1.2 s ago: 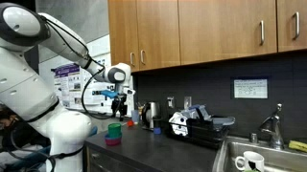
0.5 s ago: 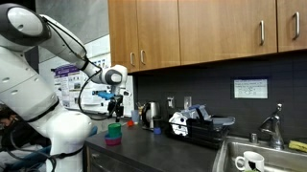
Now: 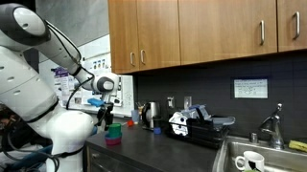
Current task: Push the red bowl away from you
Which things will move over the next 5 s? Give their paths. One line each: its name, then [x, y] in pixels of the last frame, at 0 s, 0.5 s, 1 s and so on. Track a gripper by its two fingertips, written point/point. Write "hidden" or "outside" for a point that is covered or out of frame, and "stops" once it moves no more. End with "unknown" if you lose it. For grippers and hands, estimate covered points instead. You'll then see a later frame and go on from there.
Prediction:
red bowl: [113, 140] [113, 140] [113, 140] [113, 140] [114, 140] [119, 138] [128, 133] [134, 130] [135, 127] stops
green cup: [115, 131] [115, 131] [115, 131] [115, 131] [116, 131] [120, 129] [129, 125] [134, 122] [136, 120] stops
gripper: [106, 131]/[99, 127] [104, 132]/[97, 129] [105, 137]/[97, 133] [106, 143]/[98, 139] [108, 146]/[100, 142] [120, 140]/[110, 137] [130, 133]/[120, 131] [137, 129]/[128, 127] [138, 125]/[129, 122] [137, 124]/[128, 122] [134, 125]/[124, 123]

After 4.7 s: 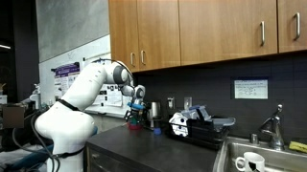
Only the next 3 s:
gripper: [136, 125]/[127, 122] [131, 126]/[122, 123] [119, 130]/[110, 127] [111, 134]/[101, 132] [103, 133]/[93, 131] [95, 123]/[85, 122] [98, 117]/[89, 116]

